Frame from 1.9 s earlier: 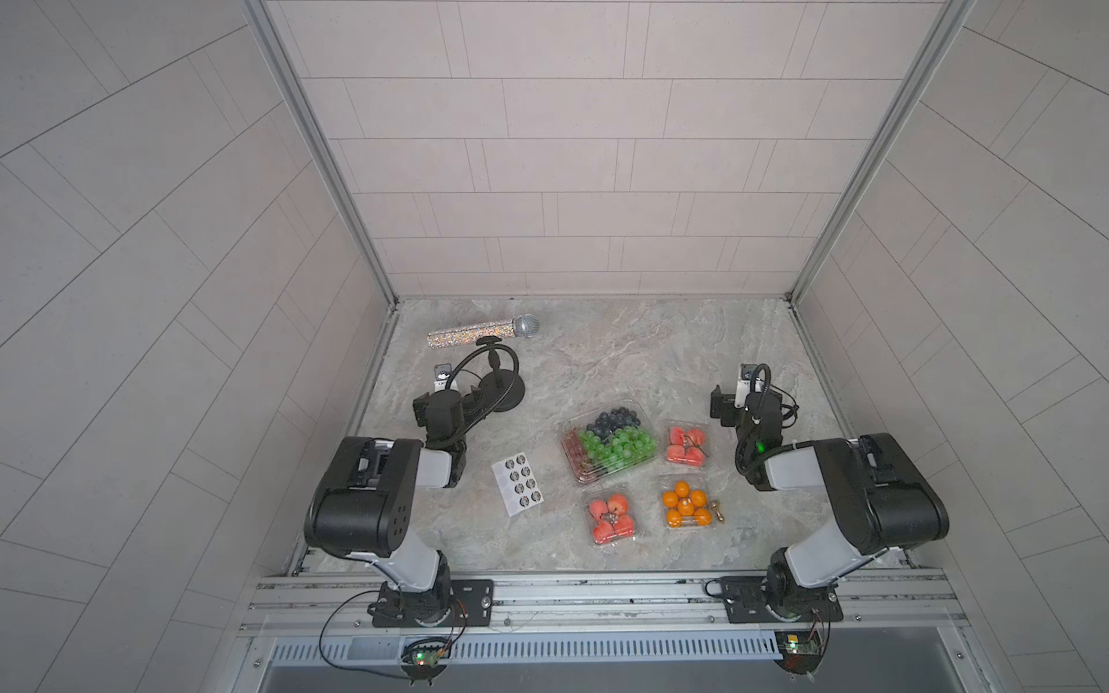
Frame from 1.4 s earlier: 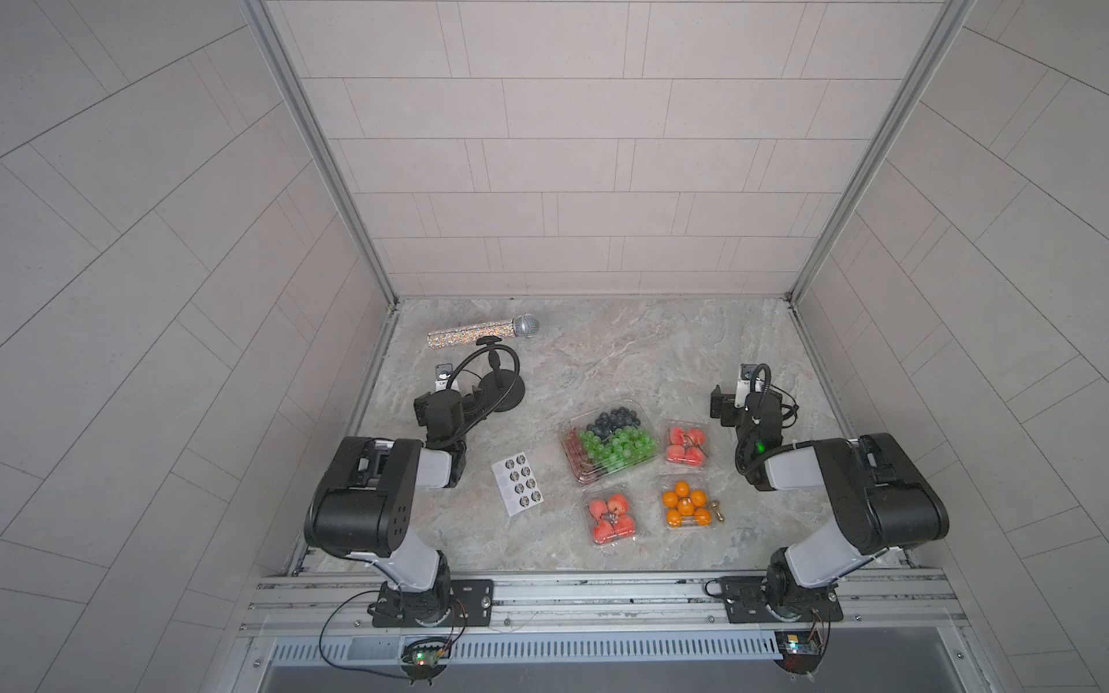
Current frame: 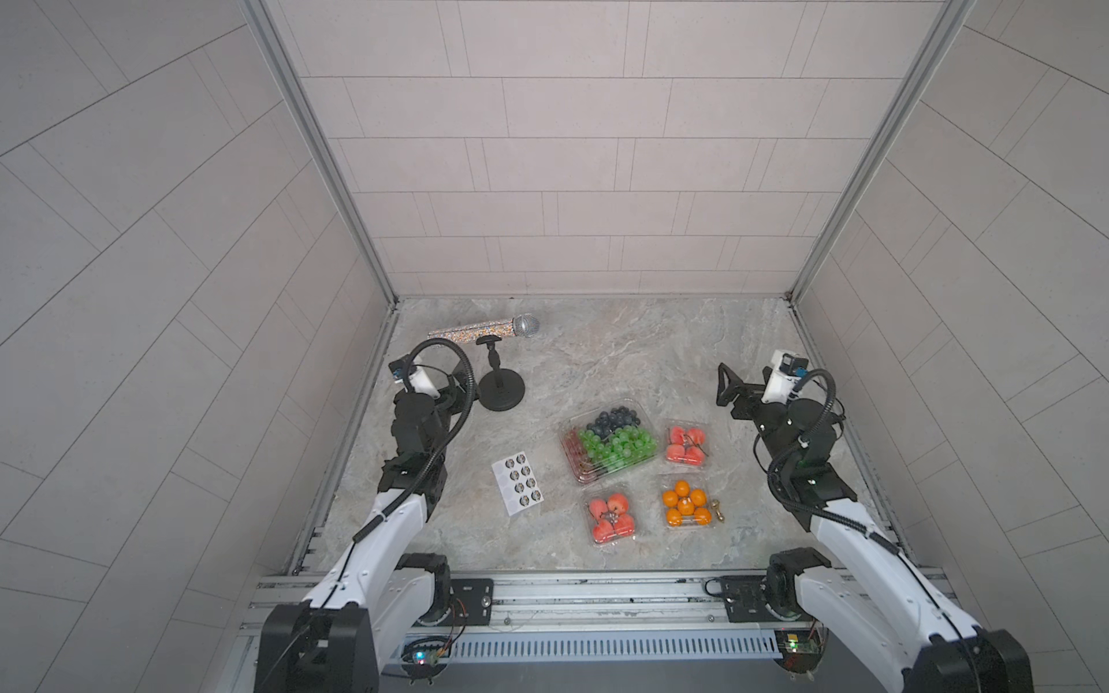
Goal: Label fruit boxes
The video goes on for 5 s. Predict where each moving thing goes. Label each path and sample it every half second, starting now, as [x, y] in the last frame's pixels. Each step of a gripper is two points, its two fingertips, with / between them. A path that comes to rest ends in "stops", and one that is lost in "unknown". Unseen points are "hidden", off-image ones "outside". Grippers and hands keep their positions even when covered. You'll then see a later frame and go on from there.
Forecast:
left gripper: [412, 374]/[466, 378] [436, 400]/[489, 402] [459, 426]/[511, 426] [481, 460]/[531, 465] [500, 481]/[549, 491] [517, 484]/[567, 498] [524, 484]/[574, 499] [522, 483]/[573, 498] [510, 485]/[558, 494] [522, 474]/[563, 481] [531, 471]/[561, 477]
right gripper: [721, 364]/[769, 367] [684, 388]/[730, 384] [648, 412]/[690, 400] [654, 421]/[696, 410] stops

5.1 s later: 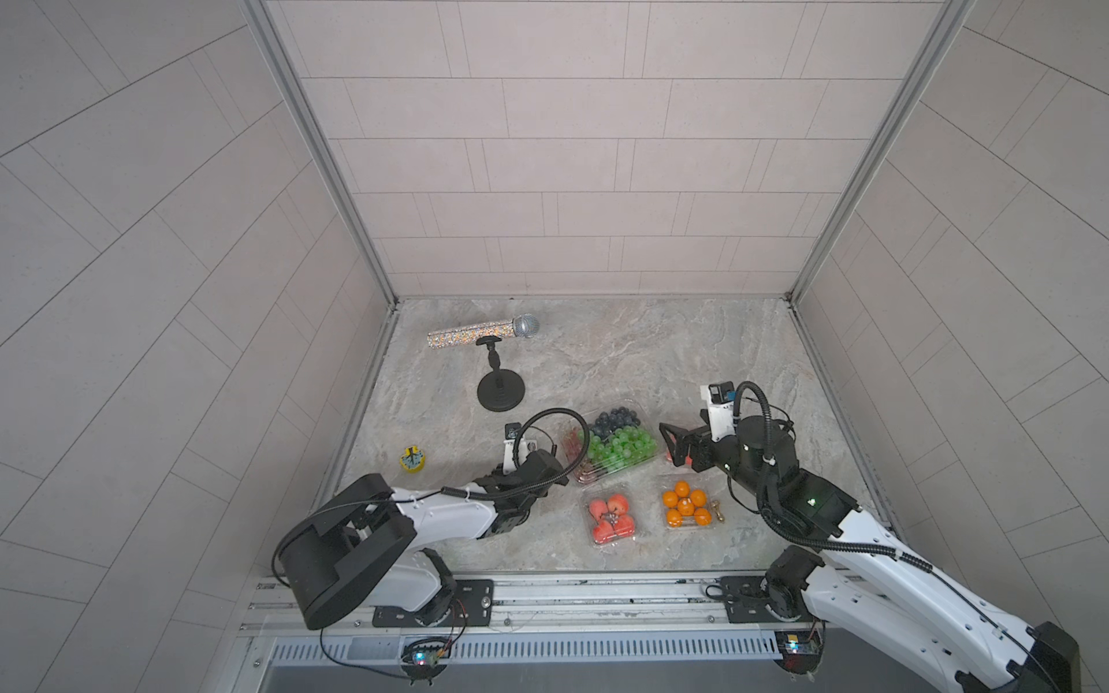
white sticker sheet: hidden [551, 480] [550, 479] hidden hidden [539, 476] hidden hidden hidden [522, 463] [542, 416]
left gripper: [532, 471]/[560, 476] [519, 467]/[545, 472] [532, 477]/[555, 488] [543, 482]/[568, 499] [542, 483]/[576, 502] [521, 483]/[565, 501] [519, 482]/[567, 498] [519, 482]/[559, 491] [532, 483]/[539, 485] [520, 475]/[525, 476] [535, 431]/[541, 433]
right gripper: [660, 423]/[704, 411] [653, 427]/[695, 412] [652, 428]/[692, 412] [652, 428]/[692, 412] [652, 428]/[693, 412] [654, 427]/[695, 411] [652, 428]/[692, 412] [653, 428]/[693, 412] [653, 430]/[693, 414] [648, 433]/[686, 418] [598, 428]/[627, 409]

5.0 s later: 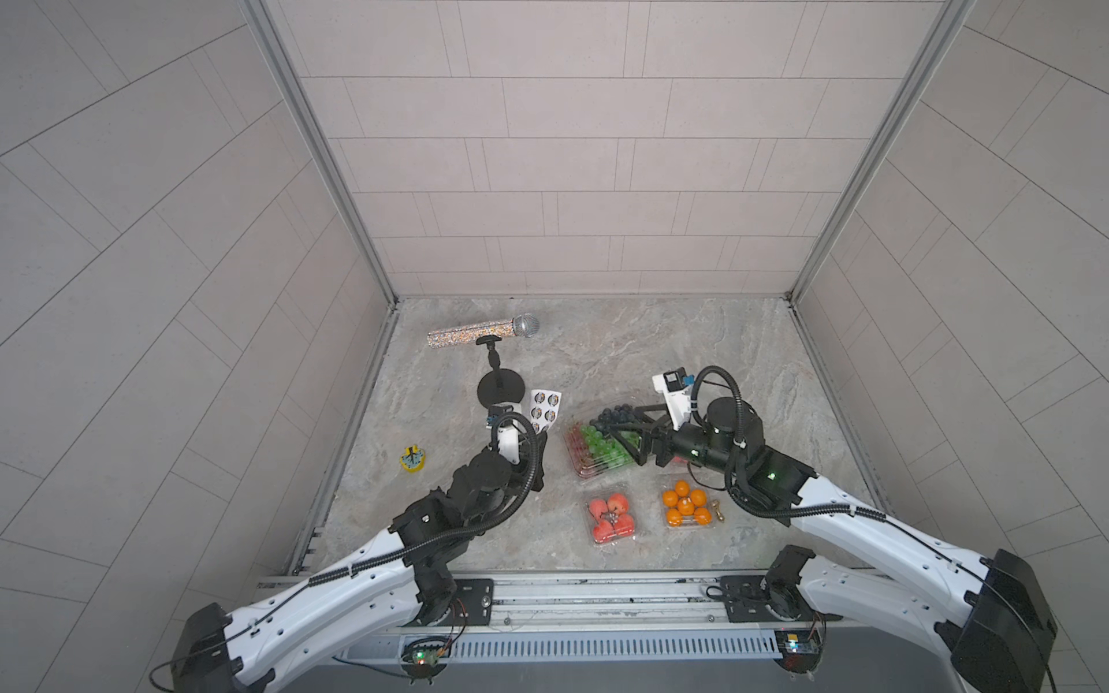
white sticker sheet: [542, 416] [564, 409] [572, 407] [577, 414] [604, 421] [607, 443] [603, 448] [602, 450] [599, 453] [596, 457] [595, 467]
left gripper: [535, 431]/[541, 433] [563, 427]/[567, 429] [570, 428]/[574, 430] [559, 420]/[579, 439] [556, 410]/[584, 440] [587, 409]/[595, 429] [585, 422]/[589, 433] [587, 428]/[589, 433] [591, 435]/[592, 438] stops
right gripper: [598, 428]/[627, 409] [583, 412]/[604, 394] [575, 404]/[582, 398] [583, 402]/[586, 399] [615, 409]/[616, 405] [620, 428]/[620, 425] [617, 429]/[617, 426] [617, 428]/[617, 425] [613, 428]/[613, 424] [608, 432]/[608, 429] [607, 440]/[607, 435]

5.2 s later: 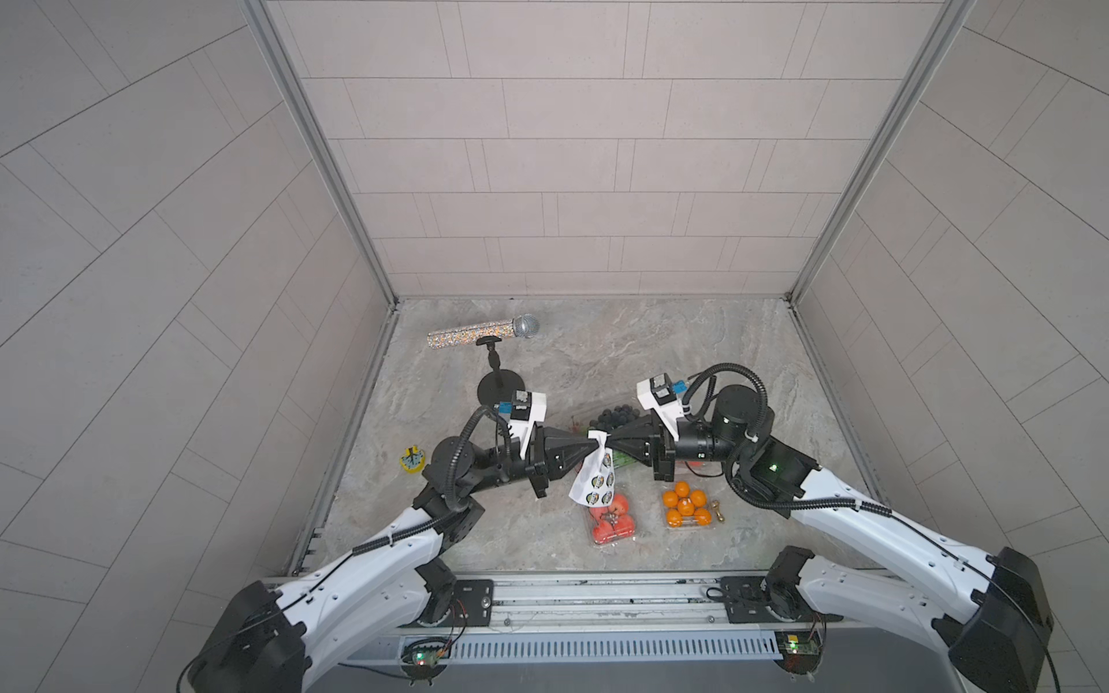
right gripper: [607, 444]/[607, 438] [614, 447]/[618, 426] [619, 449]/[625, 416] [613, 442]/[614, 426] [609, 441]/[609, 436] [607, 444]/[607, 438] [607, 447]/[607, 442] [606, 450]/[606, 445] stops

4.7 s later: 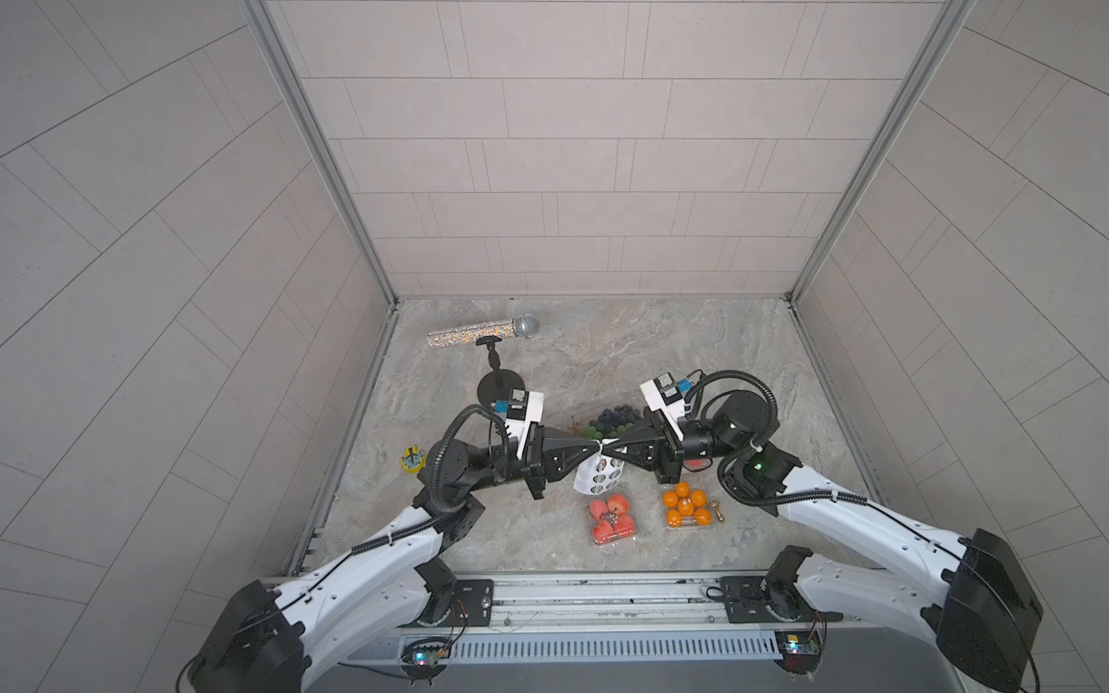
white sticker sheet: [600, 468] [601, 473] [601, 473] [603, 467] [603, 465] [602, 457] [600, 460] [599, 464] [599, 467] [594, 462] [577, 443]
left gripper: [600, 444]/[600, 447] [599, 440]/[599, 444] [596, 444]/[596, 447] [599, 433]/[600, 450] [601, 430]/[604, 450] [603, 437]/[603, 446] [601, 438]/[602, 445] [591, 438]/[594, 455] [586, 450]/[587, 462] [586, 451]/[586, 455] [572, 434]/[573, 437]
right gripper: [601, 452]/[601, 449] [601, 454]/[601, 450] [603, 454]/[603, 450] [603, 452]/[603, 449] [604, 452]/[604, 449] [605, 448]/[605, 445] [608, 448]/[608, 445] [610, 451]/[610, 448] [610, 455]/[610, 450] [609, 447]/[610, 424] [596, 429]/[611, 411]

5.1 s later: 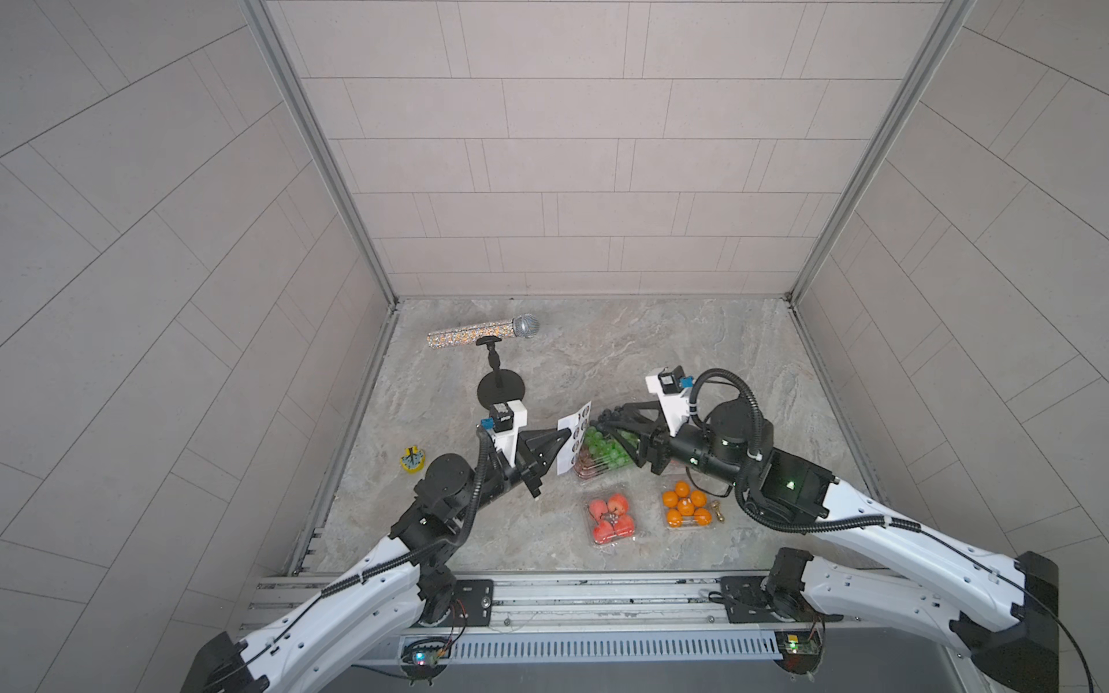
right gripper: [593, 424]/[612, 409] [585, 424]/[596, 413] [577, 423]/[580, 418] [587, 423]/[591, 419] [584, 426]/[592, 415] [579, 427]/[587, 413] [583, 422]/[588, 416] [585, 425]/[594, 413] [580, 420]/[584, 414] [585, 417]/[588, 413] [593, 416]/[596, 411]

